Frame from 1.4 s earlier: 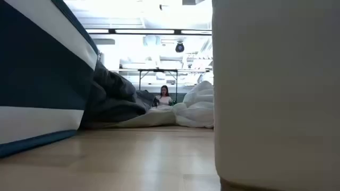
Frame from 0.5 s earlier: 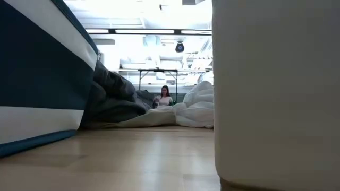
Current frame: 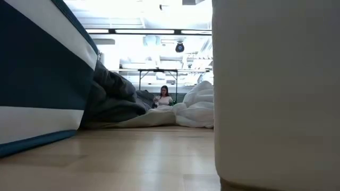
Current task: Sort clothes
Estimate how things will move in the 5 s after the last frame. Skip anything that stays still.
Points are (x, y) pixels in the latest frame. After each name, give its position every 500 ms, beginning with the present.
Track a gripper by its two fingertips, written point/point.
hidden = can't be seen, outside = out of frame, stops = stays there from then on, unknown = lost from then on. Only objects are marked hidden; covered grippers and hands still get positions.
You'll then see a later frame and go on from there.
white garment: (201, 107) (201, 107) (201, 107) (201, 107) (201, 108) (199, 105) (192, 87) (184, 69) (158, 62) (126, 68) (123, 72)
black robot gripper: outside outside outside (156, 35)/(154, 30) (176, 75)/(172, 72) (192, 107)/(187, 105) outside outside outside outside outside

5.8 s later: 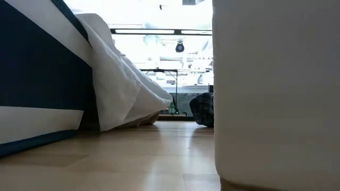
white garment: (120, 77) (120, 77) (120, 77) (122, 58) (125, 40) (127, 21) (101, 13) (74, 6) hidden hidden hidden

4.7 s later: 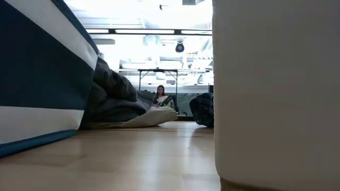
white garment: hidden hidden hidden hidden hidden (68, 11) (71, 20) (77, 34) (75, 33) stops

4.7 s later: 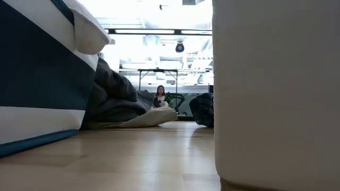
dark gray garment: (110, 98) (110, 98) (110, 98) (110, 98) (110, 98) (110, 98) (110, 98) (110, 98) (112, 97) (117, 95) (166, 21)
black robot gripper: outside outside outside (88, 30)/(85, 28) outside outside outside outside (103, 74)/(108, 72) (112, 71)/(115, 70) outside

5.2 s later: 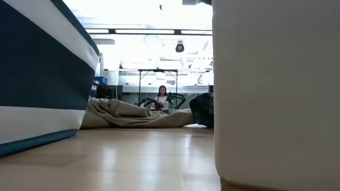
khaki garment: (131, 115) (131, 115) (131, 115) (131, 115) (131, 115) (131, 116) (137, 102) (147, 60) hidden (207, 5) (208, 6)
black robot gripper: outside outside outside outside outside (96, 110)/(106, 108) (114, 86)/(120, 85) (132, 62)/(135, 61) outside outside outside

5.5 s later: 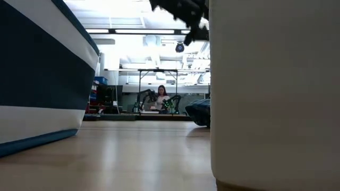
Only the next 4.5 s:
blue plaid garment: (214, 112) (207, 104) (200, 96) (167, 93) (123, 99) (123, 106) (125, 110) (126, 101) (128, 79) (116, 61)
black robot gripper: (228, 50)/(226, 47) (206, 51)/(205, 48) (183, 51)/(184, 49) (144, 38)/(146, 37) (104, 28)/(106, 27) (99, 59)/(103, 59) (97, 94)/(103, 93) (98, 110)/(104, 109) outside outside

